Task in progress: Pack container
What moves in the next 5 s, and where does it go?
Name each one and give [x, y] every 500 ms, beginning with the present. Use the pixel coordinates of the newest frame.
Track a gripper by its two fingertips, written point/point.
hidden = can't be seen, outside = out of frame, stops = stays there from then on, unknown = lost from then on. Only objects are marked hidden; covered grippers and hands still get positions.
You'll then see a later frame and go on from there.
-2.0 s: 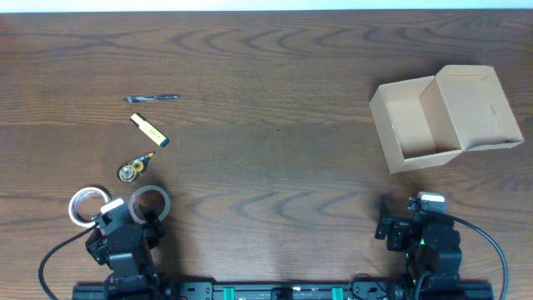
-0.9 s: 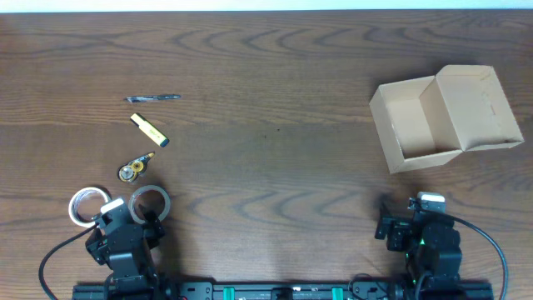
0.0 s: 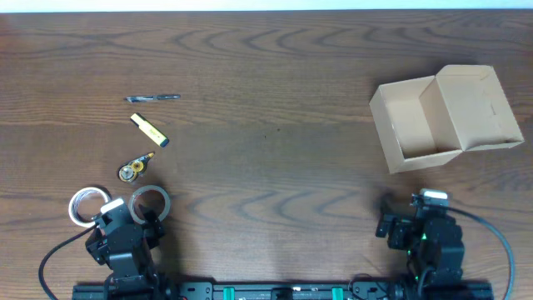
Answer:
open cardboard box: [446, 118] [446, 118] [446, 118] [447, 121] [455, 133] [423, 99] [302, 72] [274, 95] [272, 109] stops
robot's right gripper: [384, 203]/[428, 208] [393, 158]/[441, 166] [391, 109]/[438, 115] [376, 126]/[418, 128] [386, 134]/[390, 134] [358, 103]/[358, 103] [273, 120]/[273, 120] [275, 158]/[275, 158] [278, 181]/[276, 146] [274, 168]/[275, 128] [311, 164]/[327, 116]

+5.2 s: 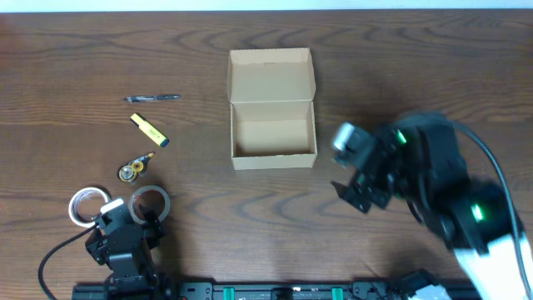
white tape roll: [89, 207] [89, 207] [89, 207] [89, 207] [91, 207] hidden [92, 207] [92, 207] [92, 203] [93, 196] [95, 177]
robot's left gripper: [99, 227]/[139, 207] [99, 227]/[140, 207] [99, 227]/[140, 207] [99, 227]/[140, 207] [94, 214]/[136, 193] [54, 229]/[84, 185] [43, 232]/[58, 184] [67, 248]/[68, 207] [90, 236]/[87, 200] [94, 217]/[92, 202] [94, 206]/[94, 205]
robot's right gripper: [333, 182]/[359, 138] [359, 218]/[400, 191] [361, 218]/[401, 196] stops

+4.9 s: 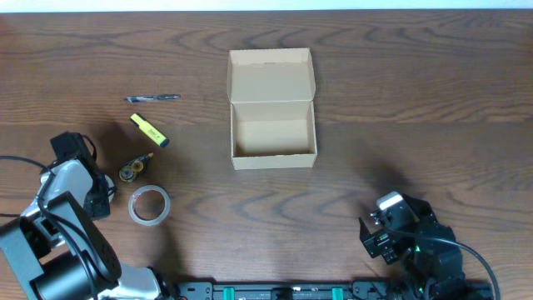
white tape roll: [94, 190] [97, 123] [192, 82] [280, 107] [269, 133] [267, 143] stops
robot's left gripper: [94, 209]/[94, 208] [87, 141]/[88, 140] [215, 65]/[216, 65] [262, 114]/[263, 114] [254, 138]/[255, 137] [248, 133]/[264, 125] [152, 132]/[176, 105] [138, 225]/[147, 191] [152, 239]/[150, 207] [154, 224]/[150, 196] [157, 220]/[155, 206]

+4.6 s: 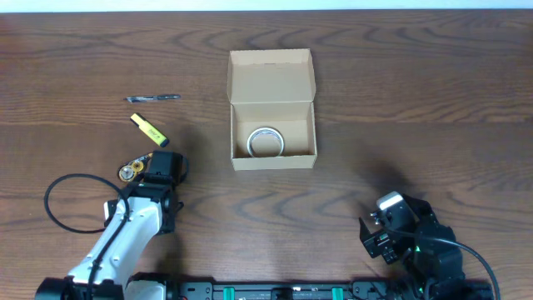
clear tape roll: hidden hidden hidden [203, 71] [275, 97] [274, 111] [273, 124] [272, 138] stops
robot's left gripper: [154, 224]/[151, 197] [156, 215]/[156, 211] [154, 193]/[154, 192] [192, 86]/[192, 85] [260, 107]/[261, 106] [265, 134]/[265, 134] [257, 138]/[261, 137] [258, 122]/[270, 115] [133, 123]/[155, 83] [121, 157]/[116, 117] [133, 168]/[117, 135]

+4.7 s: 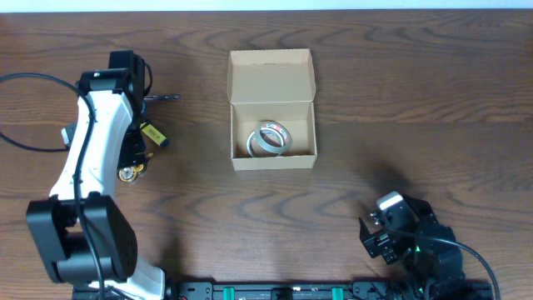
correction tape dispenser with yellow gears: [135, 167] [135, 167] [135, 167] [135, 167] [135, 167] [135, 167] [134, 163] [134, 153] [136, 125] [155, 98] [208, 88]
robot's left gripper: [123, 166]/[111, 129] [134, 176]/[117, 144] [140, 192]/[119, 162] [138, 186]/[117, 159] [134, 181]/[122, 166] [132, 178]/[123, 166] [132, 176]/[123, 164] [129, 169]/[119, 156] [124, 133]/[117, 118] [142, 100]/[138, 83] [191, 82]/[193, 65]

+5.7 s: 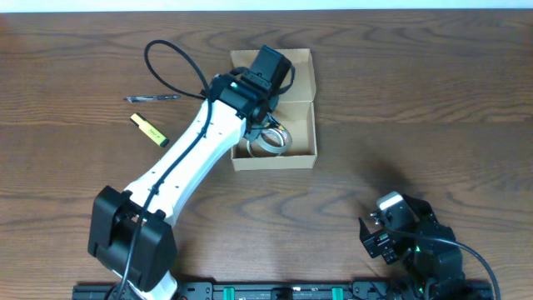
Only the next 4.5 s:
correction tape dispenser with yellow gears: [267, 120] [276, 139] stops
yellow highlighter: [149, 130] [149, 130] [149, 130] [149, 130] [149, 130] [149, 130] [149, 130] [151, 122] [165, 93] [237, 90]
robot's left gripper: [252, 122]/[261, 107] [262, 137]/[272, 124] [261, 142]/[275, 125] [249, 119]/[263, 93] [120, 114]/[129, 73] [132, 136]/[150, 106] [145, 136]/[155, 121] [148, 132]/[152, 126] [157, 81]/[162, 74] [242, 87]/[249, 83]

